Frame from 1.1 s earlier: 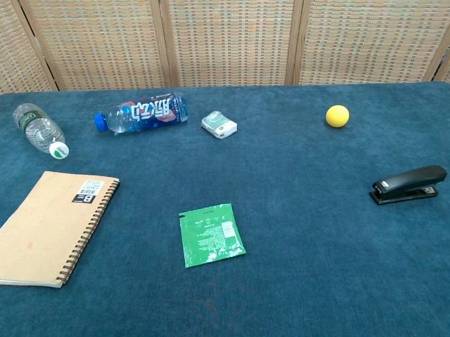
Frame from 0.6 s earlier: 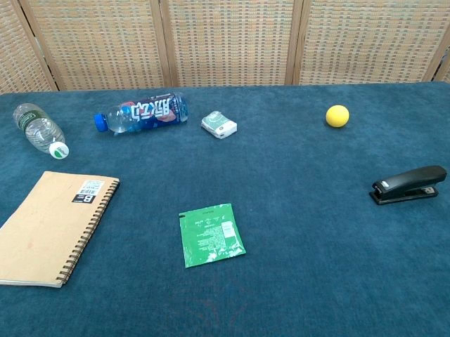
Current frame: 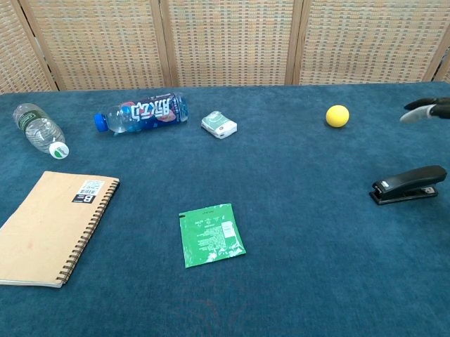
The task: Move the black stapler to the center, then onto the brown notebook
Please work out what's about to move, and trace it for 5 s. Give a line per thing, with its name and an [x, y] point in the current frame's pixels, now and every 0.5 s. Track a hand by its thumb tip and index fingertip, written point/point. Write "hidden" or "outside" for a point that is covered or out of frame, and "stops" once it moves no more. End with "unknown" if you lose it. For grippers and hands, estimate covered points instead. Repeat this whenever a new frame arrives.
black stapler: [409, 185] [405, 179] [396, 166] [292, 133] [181, 169] [196, 204] [193, 201] [193, 201] [193, 201] [193, 201] [190, 201]
left robot hand: outside outside outside outside outside outside outside outside [50, 160]/[127, 127] [140, 184]/[209, 202] [166, 198]/[204, 213]
right robot hand: [449, 176]/[401, 120] [422, 196]/[378, 149] [394, 175]/[377, 147] [290, 143]/[267, 116] [188, 176]/[162, 152] [202, 214]/[148, 166] [293, 159]/[236, 104] [445, 141]/[398, 75] outside outside outside

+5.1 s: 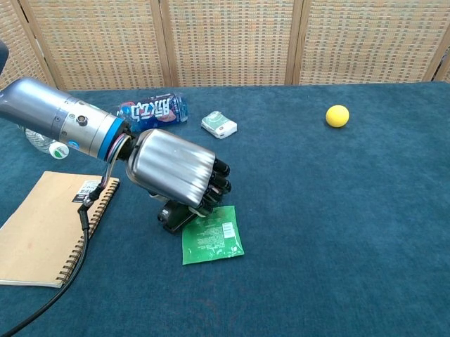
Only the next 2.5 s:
black stapler: [189, 201] [182, 171] [90, 172] [50, 201] [47, 217] [41, 224]
left robot hand: [171, 200]/[202, 215] [167, 176]/[193, 176] [67, 175]/[94, 173] [27, 203]/[55, 200] [23, 219]/[66, 213] [11, 218]/[94, 207]

